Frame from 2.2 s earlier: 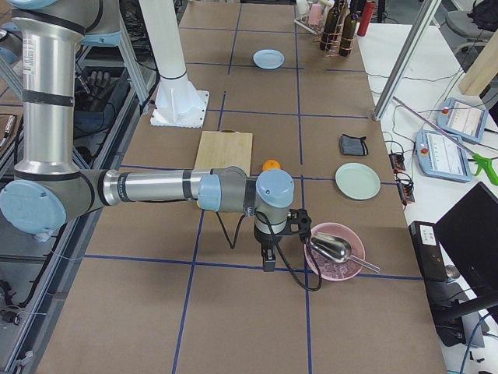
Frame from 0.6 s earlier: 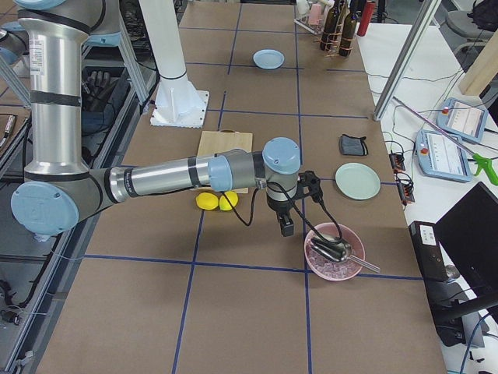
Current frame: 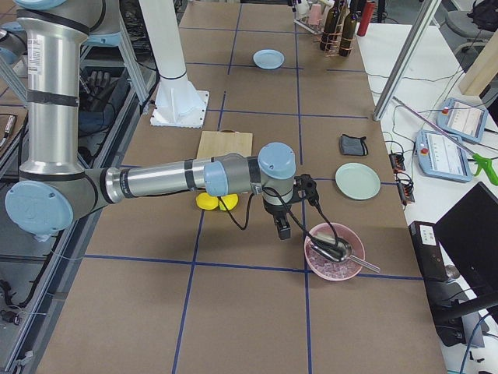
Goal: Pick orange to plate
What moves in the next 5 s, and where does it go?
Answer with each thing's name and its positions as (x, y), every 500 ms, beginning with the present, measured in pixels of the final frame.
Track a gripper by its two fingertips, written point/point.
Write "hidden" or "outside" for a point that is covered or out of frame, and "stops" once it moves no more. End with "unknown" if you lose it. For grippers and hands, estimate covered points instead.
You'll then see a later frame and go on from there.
light blue plate: (268, 59) (268, 59) (268, 59) (268, 59) (269, 60) (272, 60) (275, 61) (280, 69) (285, 88) (277, 99) (270, 109)
robot's left gripper: (300, 4)/(295, 12) (287, 30)/(287, 33) (279, 45)/(279, 48) (275, 50)/(275, 52) (272, 54)/(273, 55) (273, 54)/(273, 54) (273, 53)/(273, 53) (282, 60)/(283, 60) (283, 80)/(283, 80) (272, 95)/(272, 95) (270, 99)/(270, 99)

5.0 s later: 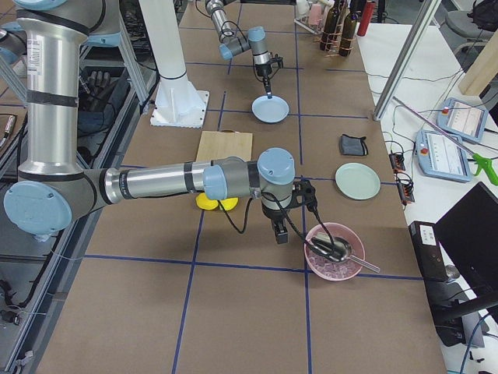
orange: hidden hidden hidden (272, 168) (272, 168) (272, 168) (272, 168) (272, 168) (272, 168) (272, 168) (273, 154)
robot's left gripper: (270, 99)/(270, 99) (269, 97)/(269, 100) (279, 73)/(276, 80) (304, 25)/(298, 33) outside outside outside stops
robot's right gripper: (273, 213)/(280, 238) (273, 212)/(280, 237) (277, 207)/(287, 232) (283, 183)/(291, 206) (284, 155)/(289, 175) (273, 155)/(277, 172) (264, 157)/(267, 173) (265, 160)/(268, 175) (267, 160)/(270, 175) (269, 162)/(272, 176) (274, 153)/(277, 165)

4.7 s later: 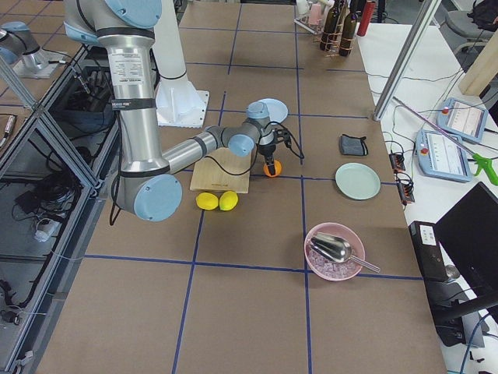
orange: (272, 168) (273, 144) (275, 120) (275, 109) (272, 109) stops
robot's right gripper: (270, 162)/(273, 175) (278, 140)/(281, 152) (277, 109)/(278, 119) (272, 104)/(272, 113) (269, 106)/(268, 115) (269, 105)/(268, 114) (271, 102)/(269, 114) (286, 99)/(286, 111) (305, 123)/(311, 137) (304, 172)/(313, 189) (276, 223)/(285, 247)

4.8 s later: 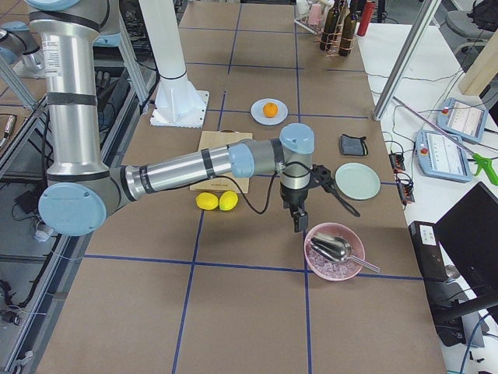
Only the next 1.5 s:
robot's right gripper: (287, 209)/(297, 231) (260, 237)/(266, 264) (257, 240)/(262, 267) (256, 239)/(261, 266)

